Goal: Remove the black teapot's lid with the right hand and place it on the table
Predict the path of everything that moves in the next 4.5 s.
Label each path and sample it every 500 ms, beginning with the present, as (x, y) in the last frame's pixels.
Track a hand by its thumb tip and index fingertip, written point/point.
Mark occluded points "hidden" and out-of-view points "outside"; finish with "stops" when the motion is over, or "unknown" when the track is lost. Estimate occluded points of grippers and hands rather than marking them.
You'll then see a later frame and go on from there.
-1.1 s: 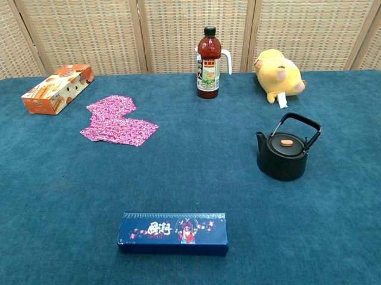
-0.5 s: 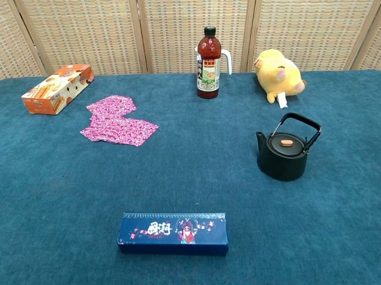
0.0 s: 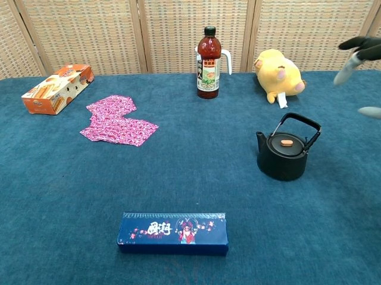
black teapot lid: (287, 145) (287, 145) (287, 145) (287, 145) (287, 145) (285, 139) (275, 133) (247, 147) (247, 169) (247, 169)
right robot hand: (359, 110)/(336, 83) (309, 136)/(300, 122) (289, 140)/(284, 132) (284, 144)/(281, 137) (288, 145)/(284, 139) (287, 138)/(283, 133) (277, 131)/(273, 127) (248, 146)/(243, 137) (261, 169)/(244, 132) (304, 135)/(274, 73)

